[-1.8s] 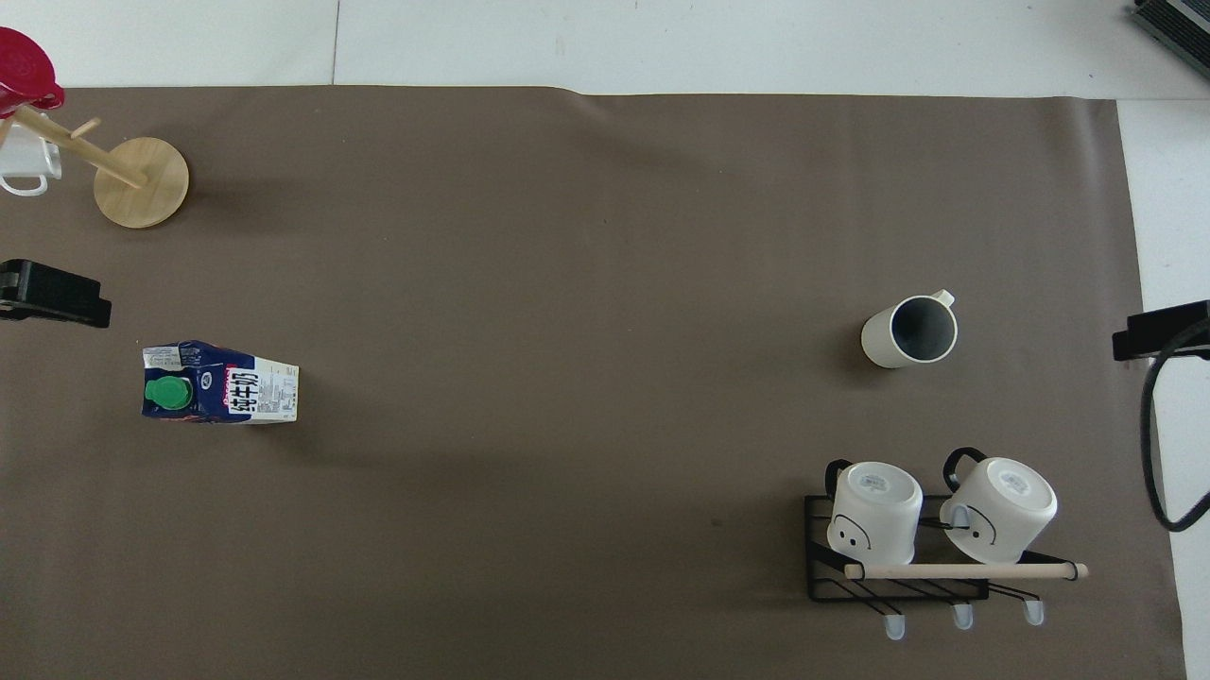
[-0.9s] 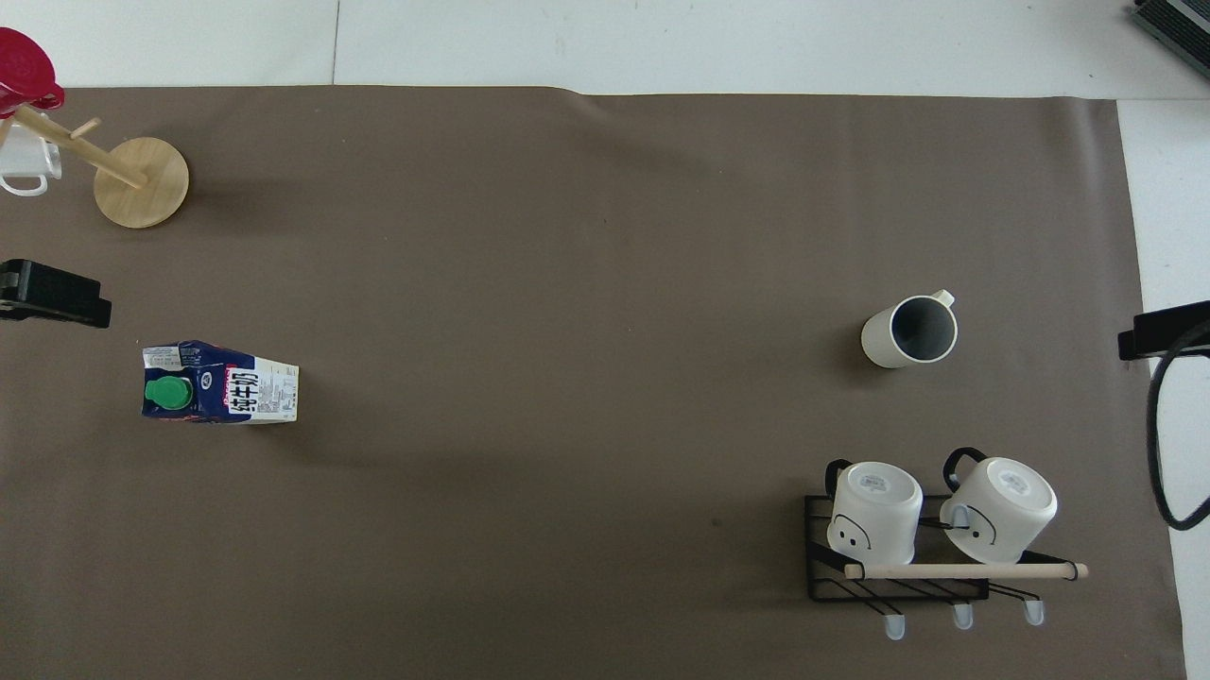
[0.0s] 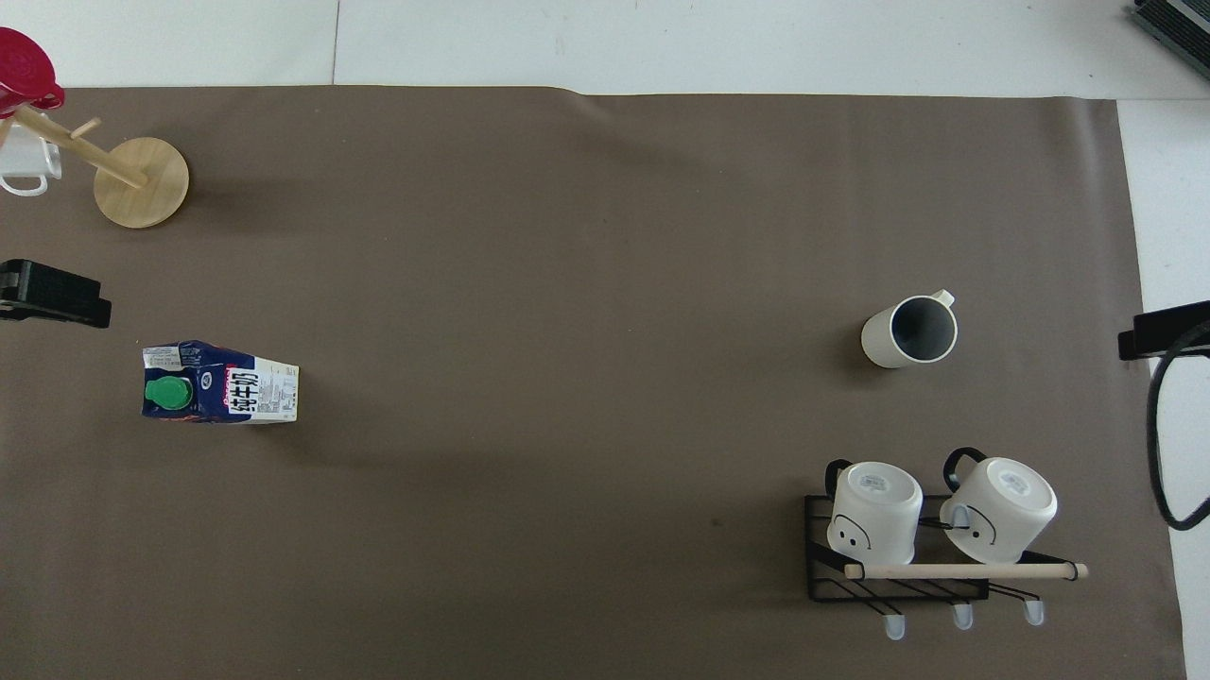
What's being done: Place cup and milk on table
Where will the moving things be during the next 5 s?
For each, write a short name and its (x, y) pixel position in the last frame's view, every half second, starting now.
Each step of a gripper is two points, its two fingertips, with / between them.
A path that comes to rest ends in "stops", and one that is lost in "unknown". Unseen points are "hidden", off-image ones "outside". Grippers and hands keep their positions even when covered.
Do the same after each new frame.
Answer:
white cup with dark interior: (911, 331) (911, 331) (911, 331) (911, 331) (911, 331) (911, 331) (911, 331) (911, 331) hidden hidden (919, 295)
robot's right gripper: outside/(1130, 345) outside/(1129, 345) outside/(1129, 345) outside/(1124, 350) (1166, 342)/(1063, 340) (1024, 301)/(938, 305) (963, 287)/(886, 292) (917, 303)/(847, 310) (903, 316)/(837, 323) (899, 314)/(840, 320) (887, 306)/(880, 307)

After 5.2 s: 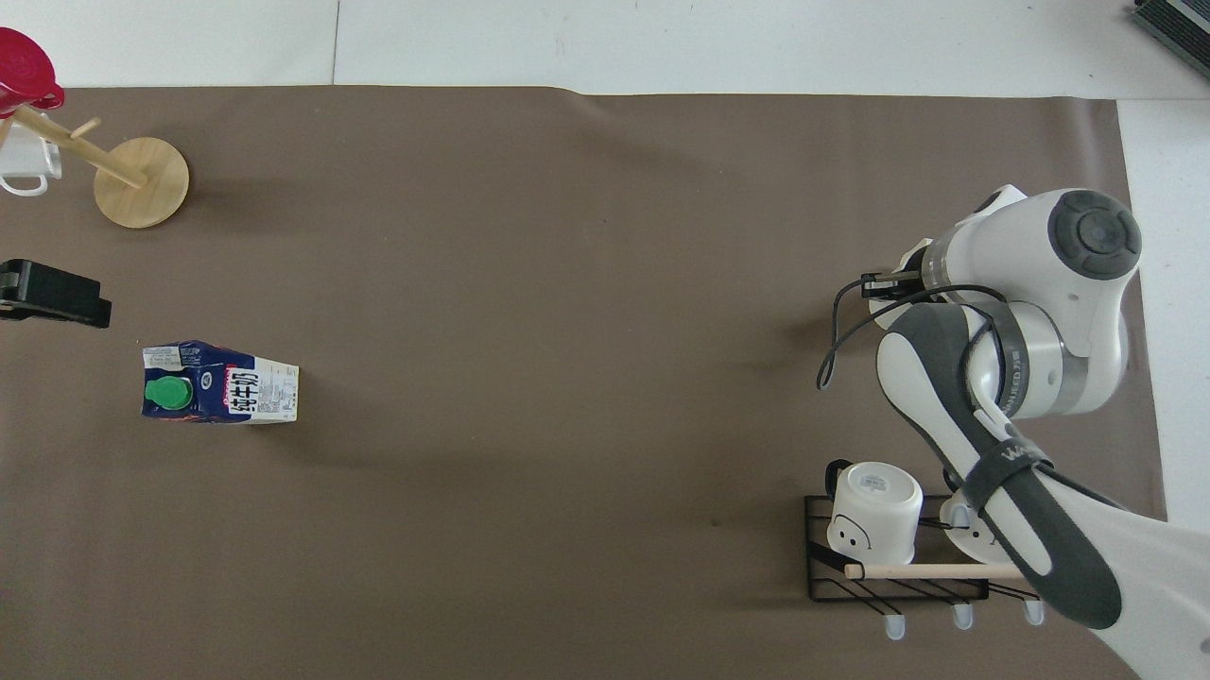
white cup with dark interior: (919, 295) (899, 273) (765, 311) (701, 346) hidden hidden hidden hidden hidden hidden (635, 383)
robot's left gripper: (91, 313)/outside (91, 313)/outside (91, 312)/outside (92, 314)/outside (107, 318)/outside (151, 340)/(48, 339) (192, 342)/(98, 341) (208, 356)/(119, 356) (217, 365)/(130, 363) (220, 374)/(136, 370) (221, 376)/(138, 372)
robot's right gripper: (884, 291)/(881, 291) (858, 260)/(854, 259) (735, 297)/(731, 296) (657, 339)/(653, 338) (621, 365)/(618, 363) (617, 369)/(614, 367) (614, 369)/(611, 367) (618, 371)/(607, 365) (643, 370)/(583, 342) (716, 356)/(635, 333) (821, 348)/(731, 337)

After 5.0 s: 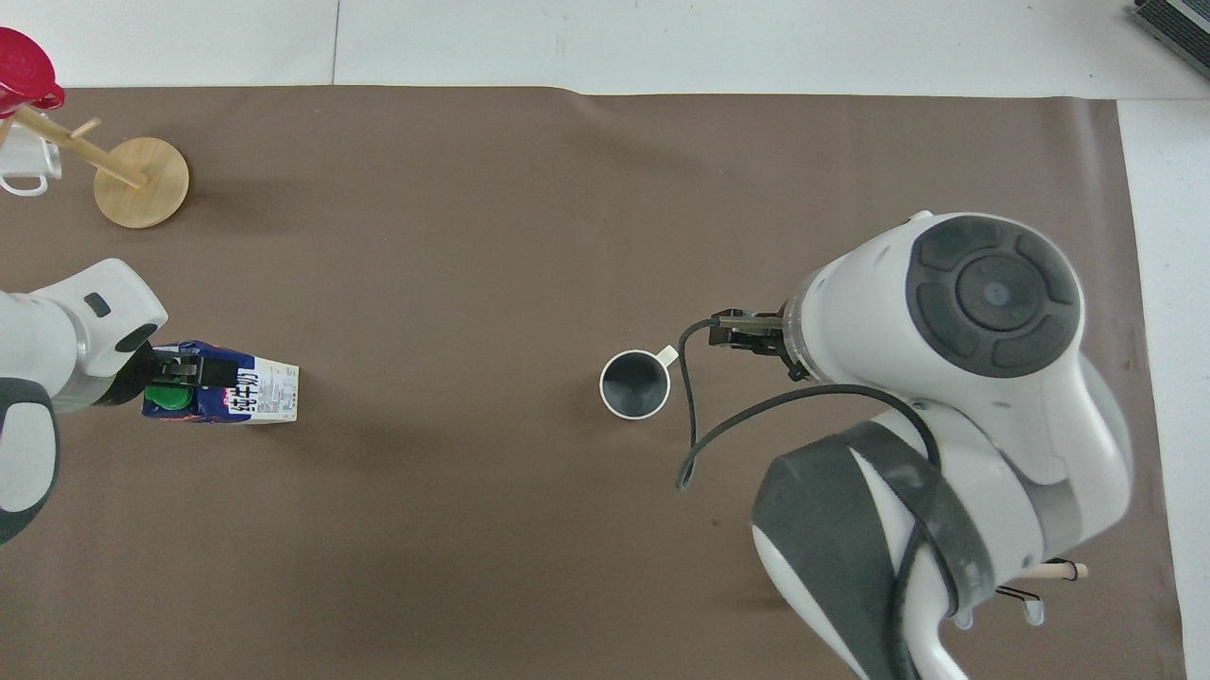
blue milk carton with green cap: (221, 383) (221, 383) (221, 383) (218, 380) (245, 353) (361, 364) (436, 378) (498, 376) stops
robot's left gripper: (221, 376)/(138, 372) (216, 377)/(152, 373) (210, 376)/(160, 373) (193, 361)/(148, 358) (230, 342)/(184, 343) (370, 358)/(326, 363) (468, 364)/(427, 369) (514, 363)/(476, 368) (516, 364)/(472, 370) (535, 362)/(456, 374) (528, 340)/(441, 356)
robot's right gripper: (826, 348)/(735, 337) (955, 333)/(862, 331) (1053, 321)/(961, 323) (1125, 306)/(1030, 304) (1198, 297)/(1092, 292) outside/(1152, 350) outside/(1144, 373) outside/(1143, 370) outside/(1142, 369) outside/(1130, 355) outside/(1126, 355)

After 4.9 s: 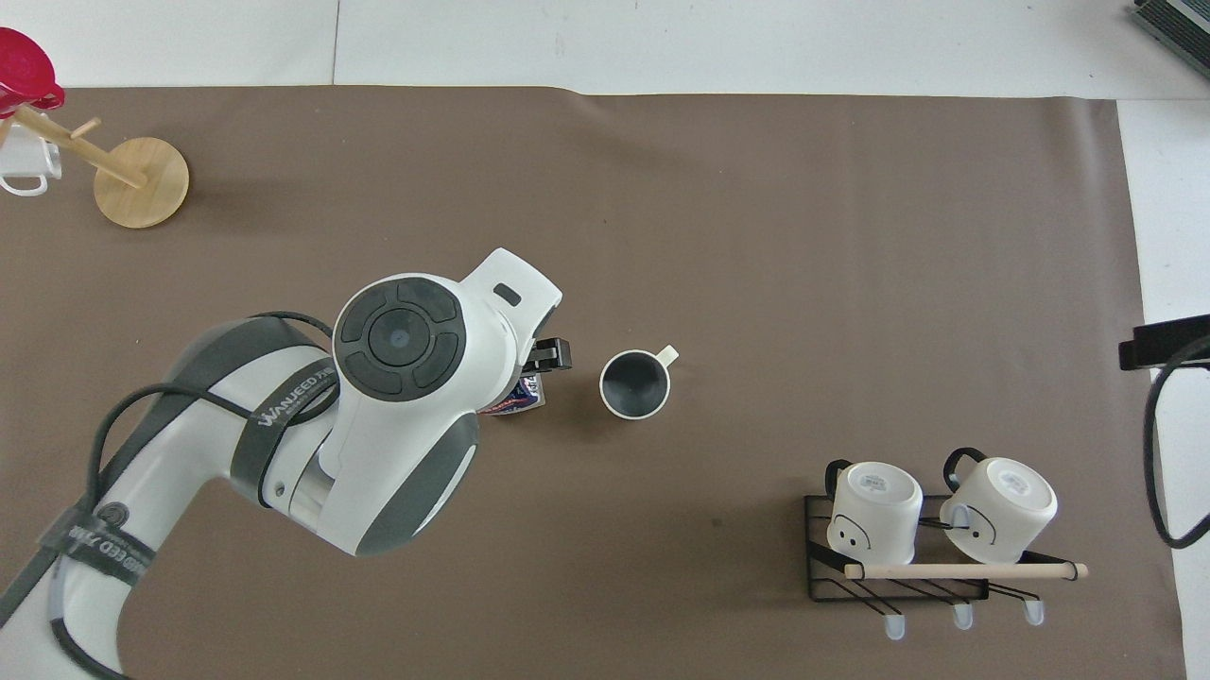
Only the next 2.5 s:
robot's left gripper: (535, 347)/(451, 361) (438, 318)/(342, 330) (231, 287)/(122, 302) (172, 313)/(60, 321) (148, 313)/(33, 317) (146, 312)/(31, 317)

